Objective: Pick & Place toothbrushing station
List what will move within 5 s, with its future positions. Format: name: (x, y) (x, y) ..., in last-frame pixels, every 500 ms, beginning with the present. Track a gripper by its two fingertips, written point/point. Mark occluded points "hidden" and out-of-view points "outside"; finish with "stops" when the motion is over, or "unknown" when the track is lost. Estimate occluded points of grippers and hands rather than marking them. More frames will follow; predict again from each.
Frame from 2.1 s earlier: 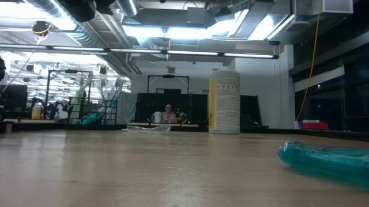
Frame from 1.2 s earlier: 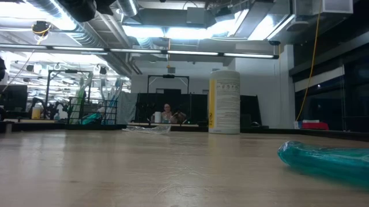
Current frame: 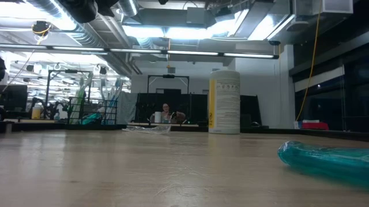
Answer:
green and white toothbrush: hidden hidden hidden hidden (133, 11) (131, 19) (124, 35) (112, 55) (101, 63) (93, 73) (85, 82)
robot's left gripper: outside outside outside outside (116, 8)/(116, 7) outside (107, 13)/(107, 13) (98, 23)/(98, 23) (78, 46)/(78, 46) (74, 44)/(75, 44) (74, 52)/(75, 52)

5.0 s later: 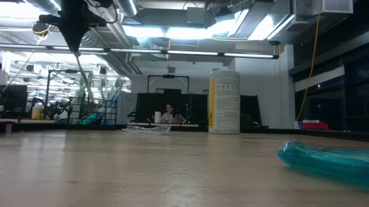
green and white toothbrush: (85, 82) (91, 74) (91, 76) (92, 79) (98, 96) (106, 130) (113, 133) (112, 133) (116, 132) (120, 132) (122, 121)
clear plastic wrapper: (147, 129) (147, 129) (147, 129) (147, 129) (147, 129) (148, 129) (152, 129) (152, 129) (156, 129) (159, 129) (161, 129)
robot's left gripper: (74, 52)/(75, 52) (76, 44)/(77, 44) (72, 36)/(73, 36) (81, 49)/(82, 49) (85, 55)/(87, 54) (113, 69)/(120, 65) (133, 105)/(139, 106) (143, 114)/(150, 115) (134, 132)/(141, 133) (141, 131)/(148, 131) (146, 130)/(151, 130)

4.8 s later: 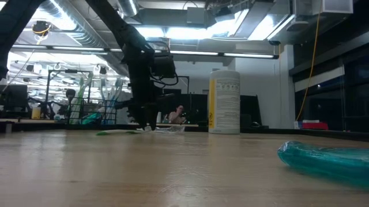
green and white toothbrush: (122, 132) (122, 105) (122, 79) (103, 74) (83, 75) (77, 79) stops
black wire caddy: (93, 112) (93, 112) (93, 112) (93, 112) (93, 112) (93, 112) (93, 112) (92, 113) (90, 115) (88, 117) (88, 118)
wrapped green toothbrush: (80, 98) (80, 98) (80, 98) (80, 98) (80, 98) (80, 98) (80, 98) (75, 102) (64, 111) (52, 121) (47, 125)
wrapped blue toothbrush: (113, 101) (113, 101) (113, 101) (113, 101) (113, 101) (113, 101) (113, 101) (111, 103) (108, 110) (104, 116) (102, 118)
blue and white toothbrush: (105, 101) (105, 101) (105, 101) (105, 101) (105, 101) (105, 101) (105, 101) (106, 104) (107, 114) (109, 123) (110, 127)
teal toothpaste tube: (93, 117) (93, 117) (93, 117) (93, 117) (93, 117) (93, 117) (93, 117) (93, 119) (94, 122) (95, 125) (96, 126)
robot's left gripper: (145, 130)/(152, 130) (150, 130)/(150, 130) (148, 99)/(148, 99) (114, 34)/(114, 34) (89, 41)/(89, 41) (77, 45)/(77, 45) (74, 51)/(74, 51) (78, 48)/(78, 48) (79, 61)/(79, 61) (79, 57)/(79, 57) (83, 49)/(83, 49)

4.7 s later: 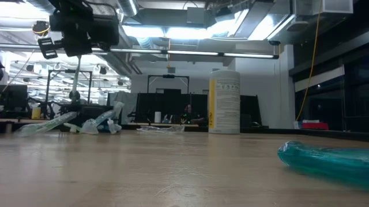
green and white toothbrush: (76, 81) (78, 81) (81, 81) (168, 135) (193, 137) stops
robot's left gripper: (80, 53)/(80, 53) (87, 48)/(87, 48) (119, 50)/(120, 49) (127, 35)/(130, 32) (95, 62)/(97, 62) (127, 47)/(129, 43) (140, 22)/(142, 17) (128, 26)/(128, 23) (78, 61)/(80, 60) (62, 67)/(63, 68) (58, 85)/(61, 90)
robot's right gripper: outside outside outside outside outside outside outside outside (202, 17)/(204, 21) (188, 39)/(189, 42) (169, 61)/(169, 64)

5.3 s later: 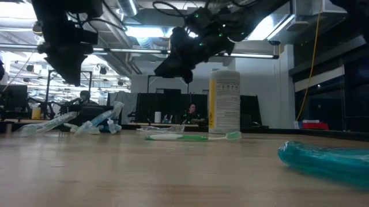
robot's left gripper: (71, 84)/(78, 86) (72, 92)/(88, 90) (71, 91)/(84, 89) (67, 89)/(76, 91) (60, 99)/(63, 99) (77, 88)/(78, 90) (68, 94)/(69, 95) (71, 98)/(70, 99) (76, 101)/(74, 101) (73, 103)/(72, 105) (73, 104)/(72, 105)
robot's right gripper: (154, 69)/(155, 71) (149, 60)/(150, 63) (146, 54)/(146, 58) (156, 1)/(156, 5) outside outside outside outside outside outside outside

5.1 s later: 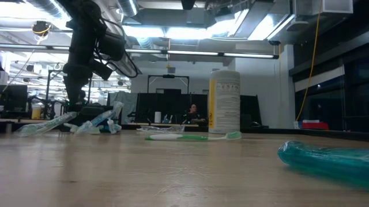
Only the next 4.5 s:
black wire caddy: (88, 118) (88, 118) (89, 118) (89, 117) (92, 116) (97, 111) (99, 106) (101, 105) (102, 108) (104, 110)
wrapped green toothbrush: (47, 125) (46, 125) (44, 125) (44, 125) (44, 124) (52, 117) (42, 127) (36, 133) stops
wrapped blue toothbrush: (100, 119) (103, 119) (106, 118) (107, 118) (112, 117) (120, 109) (125, 122) (127, 130) (130, 131) (133, 133)
blue and white toothbrush: (110, 127) (112, 127) (114, 127) (115, 127) (119, 126) (133, 122) (157, 128) (167, 132) stops
teal toothpaste tube: (96, 126) (96, 126) (96, 126) (96, 126) (96, 125) (101, 116) (104, 112) (106, 112) (108, 113) (109, 115)
robot's left gripper: (73, 104)/(72, 105) (73, 104)/(73, 104) (73, 104)/(73, 104) (74, 105)/(75, 105) (72, 107)/(73, 107) (84, 93)/(84, 93) (92, 81)/(92, 81) (94, 83)/(94, 83) (98, 86)/(98, 86) (89, 95)/(89, 94)

